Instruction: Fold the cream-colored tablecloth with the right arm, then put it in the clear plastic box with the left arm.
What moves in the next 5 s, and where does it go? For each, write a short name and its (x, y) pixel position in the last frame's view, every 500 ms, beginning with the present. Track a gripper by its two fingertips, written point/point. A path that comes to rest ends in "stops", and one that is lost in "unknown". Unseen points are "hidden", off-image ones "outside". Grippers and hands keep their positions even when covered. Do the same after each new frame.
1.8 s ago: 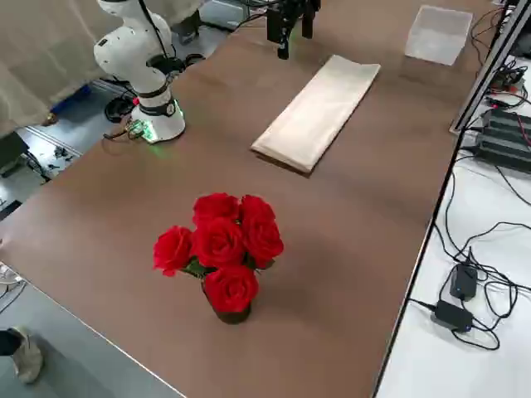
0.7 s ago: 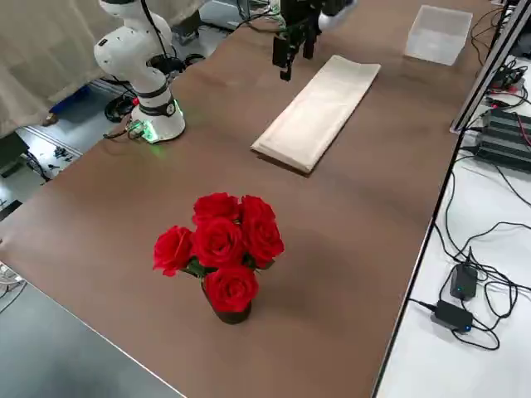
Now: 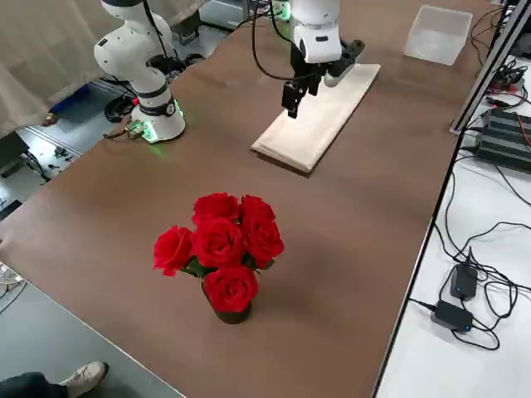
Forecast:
robot's right gripper: (293, 115)/(312, 95) (291, 134)/(309, 113) (290, 146)/(307, 126) (287, 156)/(303, 137) (287, 160)/(304, 142) (287, 164)/(302, 147) (284, 167)/(298, 149) (278, 165)/(293, 148) stops

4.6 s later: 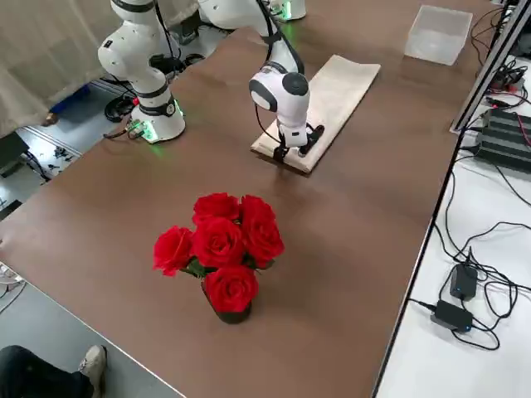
robot's right gripper: (280, 161)/(294, 145) (281, 162)/(294, 146) (282, 163)/(293, 149) (282, 162)/(292, 151) (286, 159)/(292, 152) (288, 158)/(292, 153) (291, 153)/(292, 153) (295, 150)/(296, 149) (296, 144)/(296, 143) (297, 134)/(297, 133) (296, 116)/(296, 115)

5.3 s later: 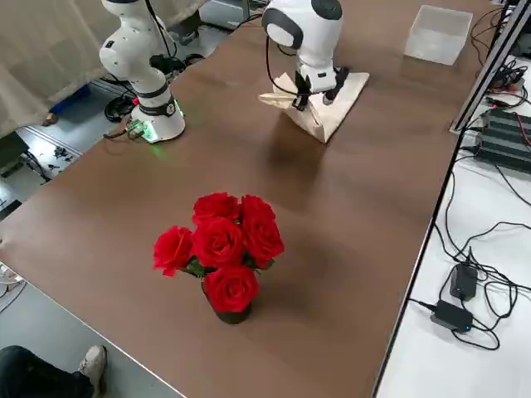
cream-colored tablecloth: (319, 101) (318, 96) (316, 90) (316, 86) (317, 84) (317, 83) (318, 82) (320, 83) stops
robot's right gripper: (300, 109)/(300, 108) (304, 94)/(305, 93) (306, 78)/(307, 77) (308, 70)/(308, 69) (312, 59)/(313, 58) (316, 53)/(316, 52) (324, 52)/(325, 51) (325, 54)/(326, 53) (327, 59)/(328, 58) (329, 59)/(330, 58) (334, 52)/(335, 52)

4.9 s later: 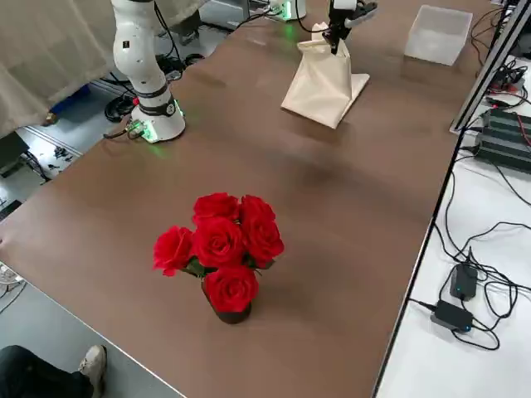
robot's left gripper: outside outside outside outside outside outside outside outside outside outside (366, 35)/(372, 35)
robot's right gripper: (333, 53)/(334, 53) (333, 54)/(334, 53) (330, 55)/(331, 55) (334, 56)/(334, 56) (333, 61)/(334, 60) (332, 61)/(336, 59) (332, 62)/(338, 58) (333, 58)/(348, 49) (341, 50)/(356, 42) (344, 38)/(361, 29) (341, 42)/(359, 32)

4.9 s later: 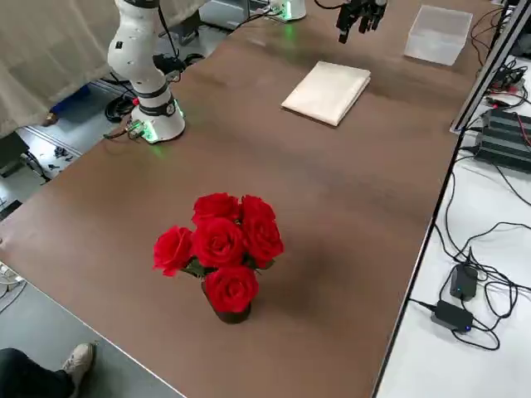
cream-colored tablecloth: (326, 92) (326, 92) (326, 92) (326, 92) (326, 92) (326, 92) (332, 85) (339, 77) (346, 68) (345, 67) (341, 69)
robot's left gripper: (367, 28)/(374, 27) (361, 56)/(365, 55) (352, 68)/(355, 67) (351, 73)/(354, 72) (348, 76)/(351, 75) (347, 76)/(348, 76) (351, 70)/(351, 70) (362, 54)/(362, 54) (365, 38)/(365, 38) (365, 33)/(365, 32) (356, 42)/(356, 42)
robot's right gripper: (342, 41)/(360, 32) (335, 49)/(355, 38) (320, 69)/(341, 54) (312, 87)/(333, 69) (319, 95)/(339, 76) (307, 101)/(326, 81) (310, 96)/(328, 76) (317, 95)/(333, 75) stops

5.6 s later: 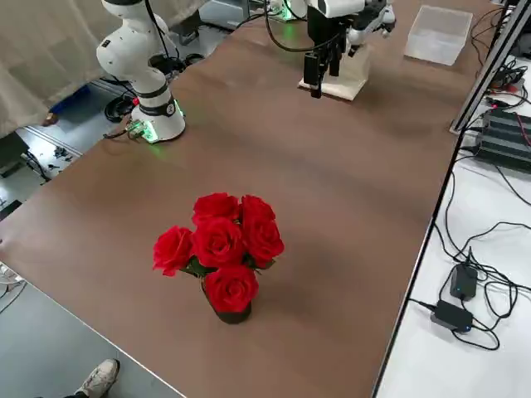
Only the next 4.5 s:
cream-colored tablecloth: (338, 72) (337, 77) (337, 81) (337, 83) stops
robot's left gripper: (350, 54)/(351, 53) (349, 68)/(350, 67) (349, 78)/(351, 75) (359, 69)/(362, 65) (371, 54)/(373, 50) (360, 54)/(363, 54) (355, 58)/(356, 59) (352, 68)/(352, 70) (351, 76)/(351, 78) (349, 80)/(350, 82)

